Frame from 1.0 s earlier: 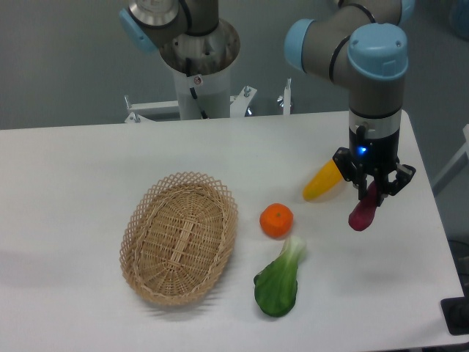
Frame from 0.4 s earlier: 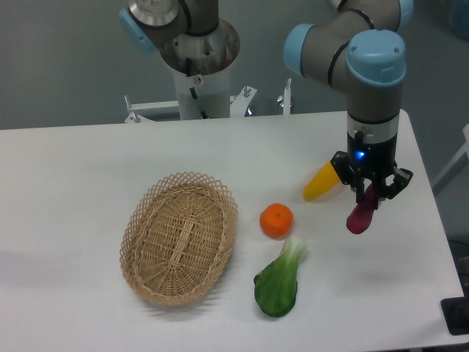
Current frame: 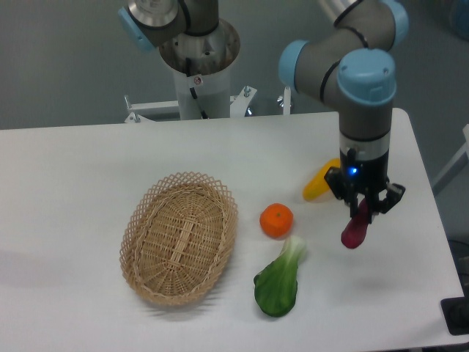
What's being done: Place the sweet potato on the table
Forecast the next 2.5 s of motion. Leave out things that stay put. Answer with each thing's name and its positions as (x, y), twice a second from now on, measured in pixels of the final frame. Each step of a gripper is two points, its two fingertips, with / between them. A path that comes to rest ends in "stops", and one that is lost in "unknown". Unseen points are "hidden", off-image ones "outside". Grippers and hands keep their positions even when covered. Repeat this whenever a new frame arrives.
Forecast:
purple sweet potato: (357, 224) (353, 260) (347, 269) (346, 267) (345, 265) (344, 263)
gripper: (367, 218)/(358, 215) (359, 253)/(351, 251) (358, 262)/(350, 260) (369, 262)/(334, 252) (383, 261)/(339, 251) (386, 222)/(341, 209)

